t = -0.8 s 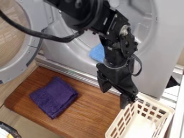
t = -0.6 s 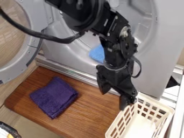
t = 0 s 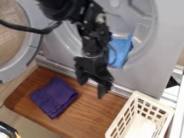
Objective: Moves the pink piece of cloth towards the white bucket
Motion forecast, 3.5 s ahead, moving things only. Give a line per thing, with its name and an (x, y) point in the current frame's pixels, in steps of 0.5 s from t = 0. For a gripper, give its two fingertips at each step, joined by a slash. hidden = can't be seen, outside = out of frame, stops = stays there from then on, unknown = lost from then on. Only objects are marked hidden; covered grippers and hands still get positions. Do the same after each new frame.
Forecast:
purple folded cloth: (54, 97) (54, 97) (54, 97) (54, 97) (62, 99) (86, 107) (101, 116) (102, 117)
white plastic basket: (140, 121) (140, 121) (140, 121) (140, 121) (140, 121) (140, 121) (141, 121) (146, 123)
black robot gripper: (81, 85)/(100, 98) (55, 86)/(74, 98) (44, 90)/(62, 99) (41, 95)/(59, 102) (51, 99)/(69, 106) (76, 106)/(93, 115) (91, 113)/(108, 124) (92, 108)/(110, 119)

